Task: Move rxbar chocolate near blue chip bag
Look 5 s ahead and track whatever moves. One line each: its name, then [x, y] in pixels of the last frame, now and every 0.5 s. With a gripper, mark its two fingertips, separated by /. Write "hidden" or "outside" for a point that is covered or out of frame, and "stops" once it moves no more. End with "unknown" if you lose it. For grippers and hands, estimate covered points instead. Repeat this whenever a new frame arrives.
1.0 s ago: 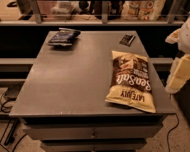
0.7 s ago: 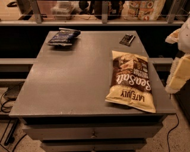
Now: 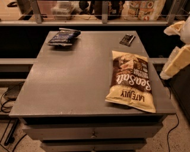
white robot gripper with yellow fingers: [163, 77]/[164, 70] [150, 63]/[151, 57] [142, 51]/[145, 46] [139, 49]/[141, 44] [129, 48]/[132, 42] [122, 46]/[125, 42] [118, 44]/[121, 41] [116, 44]/[119, 41] stops

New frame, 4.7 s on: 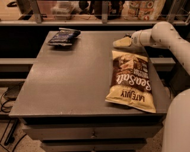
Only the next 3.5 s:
black rxbar chocolate bar: [127, 40] [127, 40] [121, 38] [113, 37] [104, 35] [92, 34] [82, 37] [80, 40]
white robot gripper with yellow fingers: [114, 45]/[118, 41] [115, 44]/[118, 41] [115, 41]/[117, 39] [112, 39]/[114, 36] [103, 36]/[105, 34] [92, 35]/[93, 33] [82, 38]/[83, 36] [79, 41]/[81, 39]

